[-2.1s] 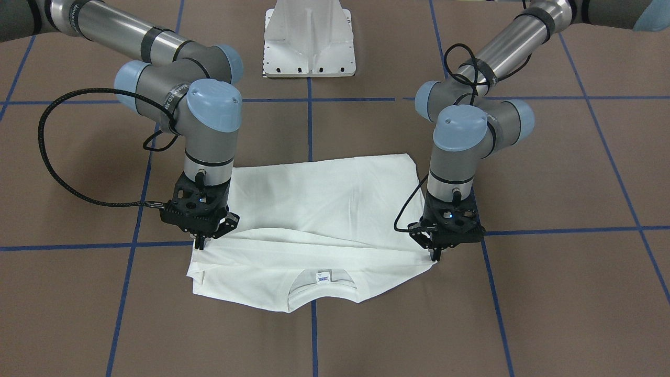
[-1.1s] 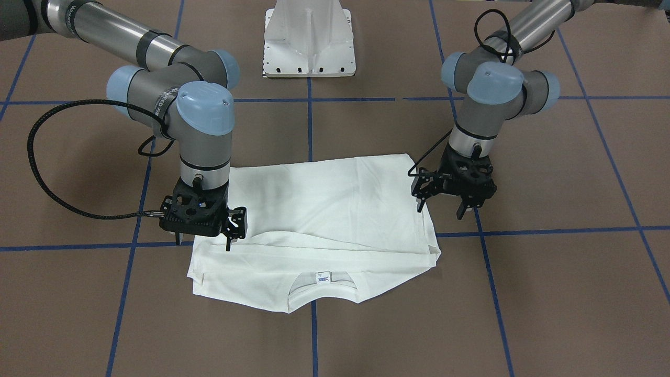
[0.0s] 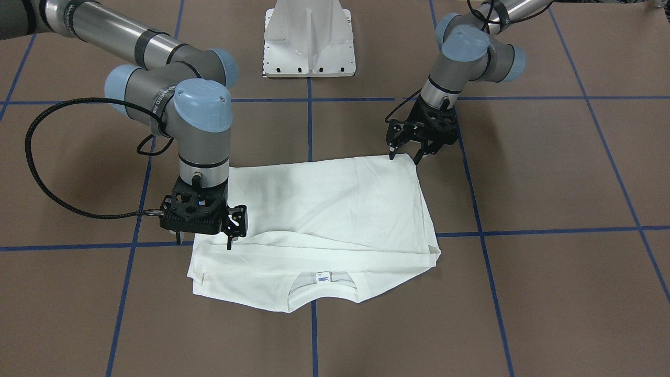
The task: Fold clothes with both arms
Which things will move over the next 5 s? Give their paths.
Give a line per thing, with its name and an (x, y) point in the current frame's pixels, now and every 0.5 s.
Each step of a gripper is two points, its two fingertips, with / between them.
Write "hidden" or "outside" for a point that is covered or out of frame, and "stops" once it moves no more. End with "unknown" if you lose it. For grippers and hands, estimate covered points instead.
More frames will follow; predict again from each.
white T-shirt: (315, 231) (316, 231) (332, 239) (373, 262) (397, 274) (397, 274) (397, 274) (397, 274) (396, 274) (379, 271) (362, 268)
robot's left gripper: (415, 163)/(391, 158) (400, 162)/(396, 161) (432, 183)/(430, 183) (500, 263)/(498, 263) (515, 328)/(512, 328) (528, 317)/(495, 311) (531, 300)/(485, 291) stops
robot's right gripper: (228, 247)/(183, 242) (227, 247)/(182, 242) (227, 247)/(182, 242) (231, 244)/(186, 239) (248, 235)/(204, 230) (294, 221)/(256, 212) (313, 217)/(284, 206) (311, 212)/(288, 204) (305, 214)/(287, 208) (298, 211)/(297, 211) (268, 221)/(267, 220)

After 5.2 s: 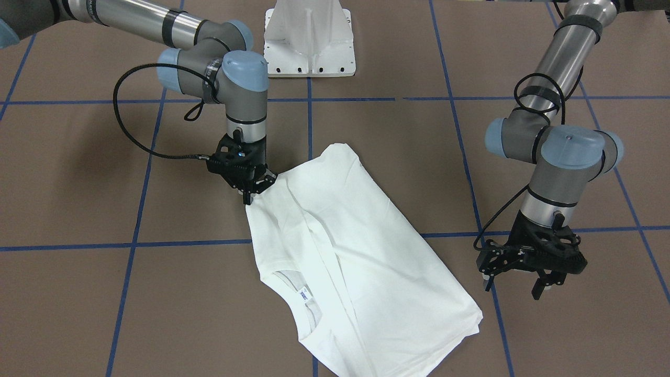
white T-shirt: (354, 267) (339, 243) stops
robot's right gripper: (250, 206)/(249, 206) (271, 143)/(270, 142) (282, 138)/(265, 135) (305, 165)/(267, 158) (326, 196)/(290, 186) (324, 195)/(289, 186) (313, 193)/(279, 185) (282, 193)/(248, 187) (219, 183)/(182, 177) (250, 173)/(211, 169) (302, 170)/(266, 164)

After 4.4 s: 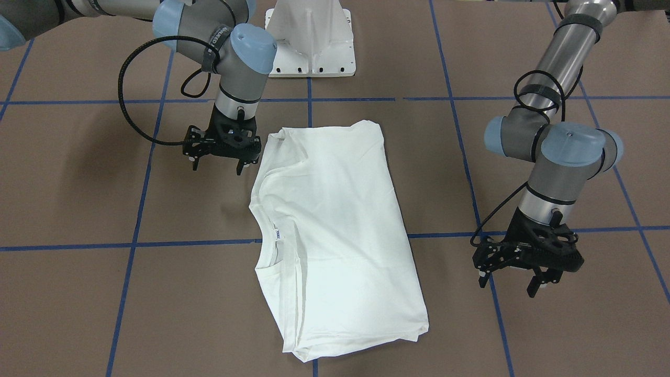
robot's left gripper: (527, 294)/(483, 285) (529, 293)/(484, 284) (530, 290)/(486, 281) (530, 289)/(486, 280) (531, 289)/(486, 280) (531, 288)/(487, 280) (531, 288)/(487, 280) (531, 288)/(487, 279) (530, 288)/(486, 279) (531, 287)/(487, 278) (515, 273)/(473, 263)
robot's right gripper: (237, 173)/(197, 169) (298, 170)/(261, 165) (302, 164)/(268, 156) (288, 158)/(255, 148) (259, 149)/(226, 137) (265, 151)/(228, 143) (301, 205)/(262, 200) (311, 254)/(272, 248) (284, 263)/(244, 259) (233, 265)/(191, 263) (244, 241)/(200, 242)

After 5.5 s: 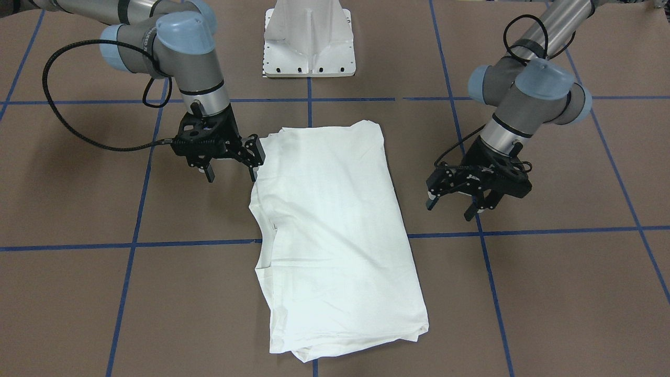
robot's left gripper: (465, 219)/(429, 209) (405, 163)/(375, 156) (393, 141)/(363, 137) (382, 139)/(363, 136) (372, 136)/(365, 135) (368, 135)/(368, 135) stops
robot's right gripper: (253, 181)/(214, 182) (258, 160)/(221, 160) (259, 158)/(223, 158) (260, 157)/(223, 157) (261, 156)/(225, 156) (273, 146)/(243, 140) (278, 139)/(252, 127) (289, 141)/(267, 128) (293, 143)/(274, 132) (291, 144)/(284, 140) (289, 147)/(288, 146)

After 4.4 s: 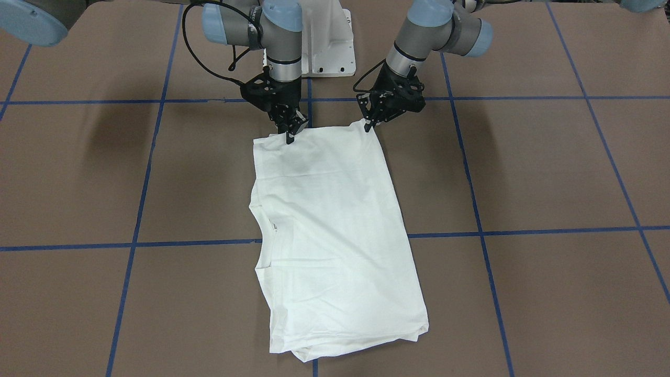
white T-shirt: (336, 240) (335, 240) (332, 223) (327, 189) (331, 198) (335, 207) (338, 217) (341, 227) (343, 237) stops
robot's left gripper: (367, 131)/(367, 131) (367, 131)/(366, 131) (363, 121)/(363, 121) (364, 69)/(363, 68) (364, 90)/(363, 90) (394, 161)/(393, 161) (408, 225)/(407, 225) (411, 251)/(406, 251) (453, 261)/(417, 254) (493, 263)/(449, 249) (494, 262)/(451, 248)
robot's right gripper: (290, 144)/(283, 139) (289, 146)/(288, 146) (284, 140)/(282, 139) (274, 77)/(273, 76) (281, 98)/(279, 97) (296, 166)/(294, 165) (306, 216)/(305, 215) (300, 233)/(298, 232) (317, 240)/(287, 229) (335, 231)/(298, 218) (315, 265)/(285, 252)

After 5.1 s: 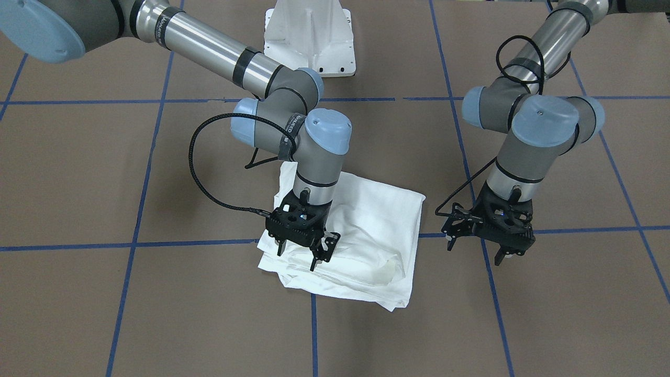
white T-shirt: (343, 237) (340, 240) (336, 243) (333, 245) (331, 246) (329, 247) (324, 251) (318, 259) stops
robot's left gripper: (494, 262)/(451, 248) (494, 262)/(451, 248) (494, 262)/(451, 248) (494, 261)/(451, 248) (496, 260)/(453, 247) (498, 259)/(455, 246) (497, 259)/(454, 245) (497, 258)/(454, 245) (499, 247)/(457, 233) (538, 231)/(494, 215) (668, 200)/(618, 180)
robot's right gripper: (312, 268)/(282, 254) (310, 263)/(291, 254) (289, 265)/(289, 265) (274, 280)/(272, 279) (319, 274)/(285, 263) (352, 235)/(314, 225) (328, 256)/(291, 243) (291, 293)/(253, 278) (230, 325)/(181, 314) (135, 296)/(70, 295) outside

